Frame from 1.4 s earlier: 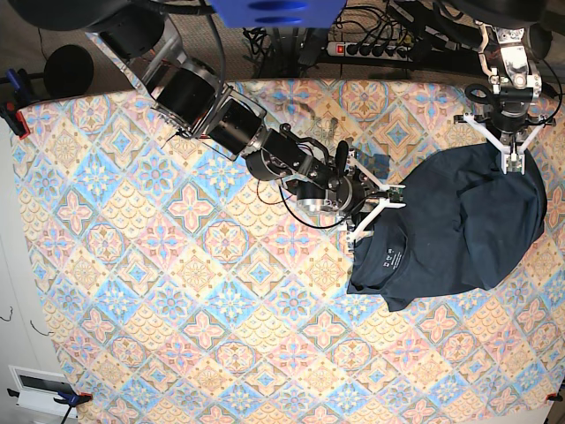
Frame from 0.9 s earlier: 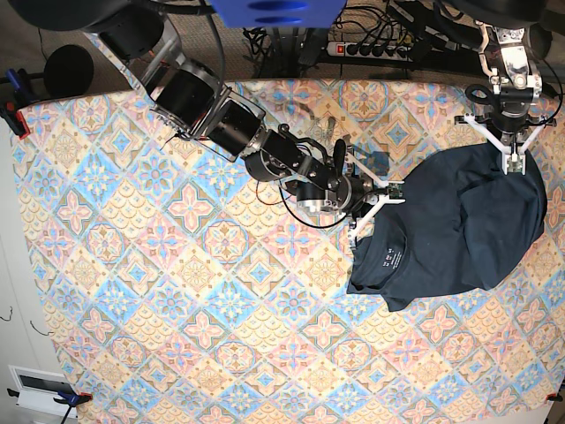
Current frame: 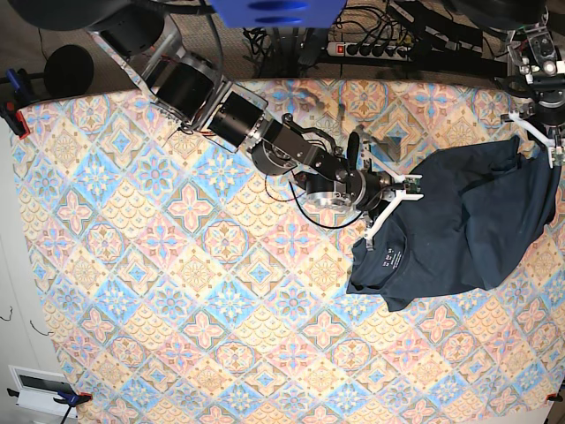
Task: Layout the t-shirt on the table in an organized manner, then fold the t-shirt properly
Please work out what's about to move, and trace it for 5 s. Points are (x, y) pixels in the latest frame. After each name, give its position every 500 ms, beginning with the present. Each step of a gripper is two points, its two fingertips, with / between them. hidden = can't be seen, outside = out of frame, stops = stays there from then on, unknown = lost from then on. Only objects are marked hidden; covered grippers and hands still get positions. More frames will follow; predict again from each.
dark navy t-shirt: (456, 223) (457, 222) (458, 221) (452, 220) (419, 216) (393, 214) (390, 214) (390, 214) (385, 212) (349, 199) (314, 187)
robot's left gripper: (557, 139)/(545, 140) (479, 166)/(445, 160) (448, 177)/(414, 164) (436, 173)/(427, 169) (350, 219)/(349, 219) (199, 233)/(198, 232) (267, 240)/(266, 239) (357, 168)/(333, 145) (375, 196)/(351, 171) (317, 203)/(317, 202) (172, 165)/(171, 164)
robot's right gripper: (385, 203)/(385, 204) (350, 226)/(350, 226) (333, 227)/(333, 227) (339, 230)/(339, 230) (266, 265)/(266, 266) (121, 279)/(121, 279) (129, 275)/(129, 275) (140, 274)/(139, 274) (146, 274)/(146, 274) (141, 275)/(141, 275) (84, 267)/(83, 267)

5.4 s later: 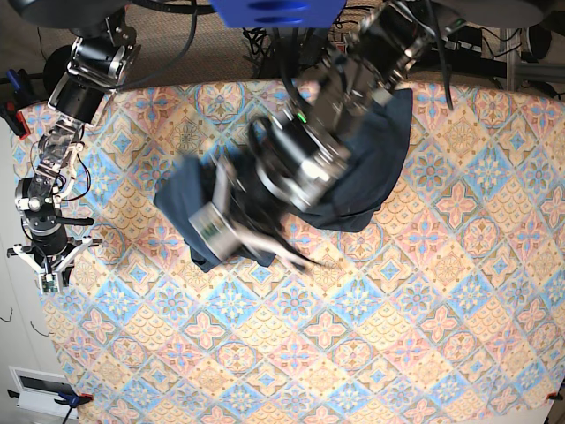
dark navy t-shirt: (291, 181) (348, 240) (362, 256) (364, 258) (364, 258) (364, 258) (364, 261) (397, 242) (423, 228) stops
robot's left gripper: (224, 251)/(223, 250) (446, 301)/(444, 301) (463, 258)/(429, 265) (396, 195)/(365, 188) (370, 177)/(340, 173) (362, 168)/(335, 167) (326, 189)/(325, 189) (503, 218)/(502, 218) outside (511, 174)/(482, 184) (445, 119)/(417, 124)
robot's right gripper: (65, 276)/(64, 276) (132, 291)/(132, 291) (199, 263)/(198, 264) (176, 274)/(176, 275) (176, 279)/(176, 279) (177, 275)/(177, 275) (178, 276)/(177, 276) (179, 277)/(179, 277) (193, 271)/(192, 271) (241, 262)/(229, 275) (246, 298)/(233, 313)

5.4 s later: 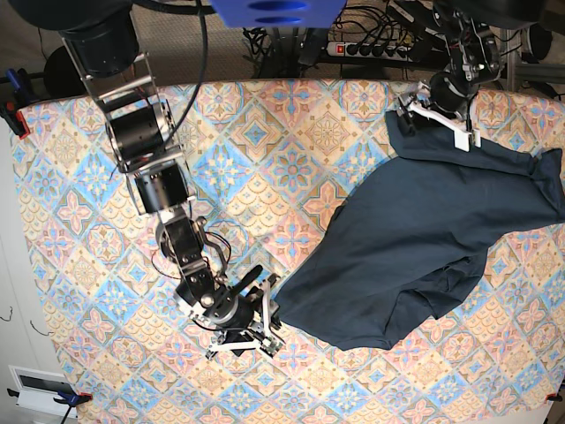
dark navy t-shirt: (423, 228) (425, 226) (427, 221) (429, 222) (430, 223) (430, 223) (429, 223) (427, 223) (428, 227) (428, 234) (429, 242)
robot's left gripper: (425, 116)/(400, 124) (399, 122)/(398, 122) (447, 87)/(446, 86) (493, 99)/(492, 99) (515, 106)/(514, 105) (514, 106)/(513, 106) (516, 117)/(515, 116) (517, 119)/(516, 119) (517, 121)/(516, 121) (516, 121)/(515, 121) (519, 143)/(518, 143)
robot's right gripper: (269, 319)/(256, 334) (287, 298)/(265, 320) (286, 289)/(265, 311) (299, 281)/(279, 305) (314, 244)/(304, 273) (313, 239)/(313, 244) (306, 244)/(305, 249) (303, 225)/(297, 250) (302, 224)/(296, 248) (327, 226)/(322, 245) (296, 300)/(295, 301)

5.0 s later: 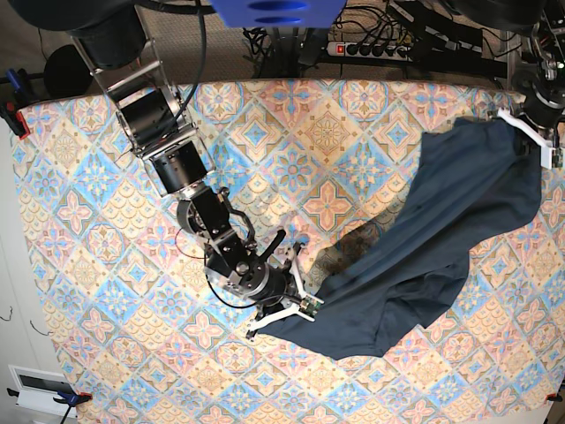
dark navy t-shirt: (429, 242) (360, 254) (292, 265) (273, 271) (266, 275) (259, 279) (253, 294) (253, 296) (254, 291) (254, 291) (265, 285)
robot's left gripper: (519, 143)/(518, 143) (487, 211)/(486, 211) (445, 228)/(444, 227) (420, 194)/(414, 193) (415, 208)/(391, 209) (399, 252)/(397, 253) (447, 342)/(445, 343) (468, 293)/(451, 299) (409, 250)/(384, 254) (364, 264)/(329, 268) (372, 273)/(371, 273)
robot's right gripper: (296, 300)/(295, 301) (200, 341)/(199, 342) (147, 287)/(146, 288) (110, 276)/(109, 277) (105, 278)/(103, 278) (106, 277)/(105, 278) (116, 259)/(115, 260) (136, 256)/(135, 257) stops

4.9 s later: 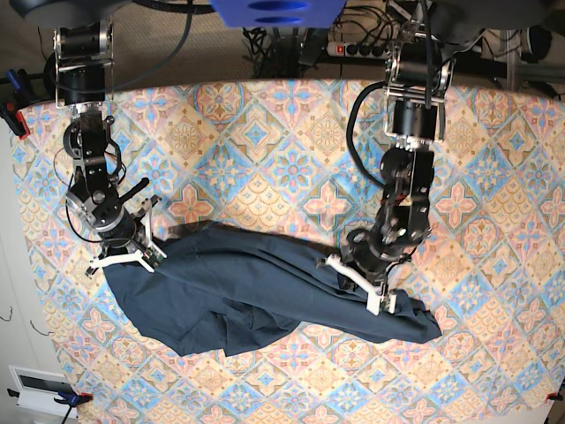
dark navy t-shirt: (253, 291) (297, 270) (327, 252) (343, 233) stops
robot's left gripper: (347, 276)/(346, 276) (431, 201)/(431, 201) (456, 165)/(455, 165) (491, 153)/(490, 153) (509, 157)/(496, 161) (515, 154)/(488, 161) (511, 153)/(484, 160) (503, 154)/(476, 161) (497, 151)/(471, 159) (497, 147)/(471, 154) (496, 145)/(470, 153)
robot's right gripper: (136, 257)/(135, 258) (152, 240)/(151, 241) (167, 222)/(166, 223) (157, 230)/(156, 231) (178, 204)/(162, 223) (171, 238)/(151, 246) (174, 233)/(155, 238) (217, 281)/(199, 295) (232, 272)/(218, 290) (280, 287)/(265, 305) (263, 281)/(248, 297)

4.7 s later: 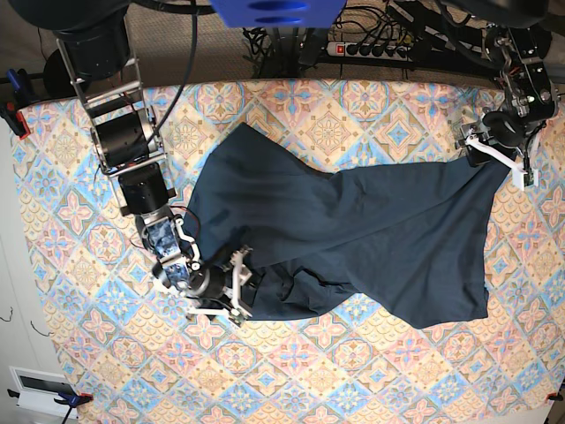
dark navy t-shirt: (343, 233) (343, 233) (342, 233) (342, 233) (340, 235) (338, 236) (316, 252) (261, 291) stops
robot's left gripper: (496, 146)/(470, 153) (496, 145)/(470, 153) (496, 145)/(470, 153) (496, 145)/(470, 153) (496, 145)/(470, 153) (496, 145)/(470, 153) (497, 144)/(470, 151) (496, 142)/(470, 150) (503, 174)/(477, 182) (452, 197)/(431, 210) (415, 209)/(415, 209)
robot's right gripper: (252, 279)/(237, 295) (263, 283)/(248, 299) (244, 305)/(226, 317) (241, 273)/(224, 284) (247, 279)/(229, 290) (262, 284)/(261, 285) (204, 358)/(203, 358) (134, 383)/(119, 384) (147, 335)/(120, 340) (152, 279)/(126, 287) (153, 276)/(131, 282)

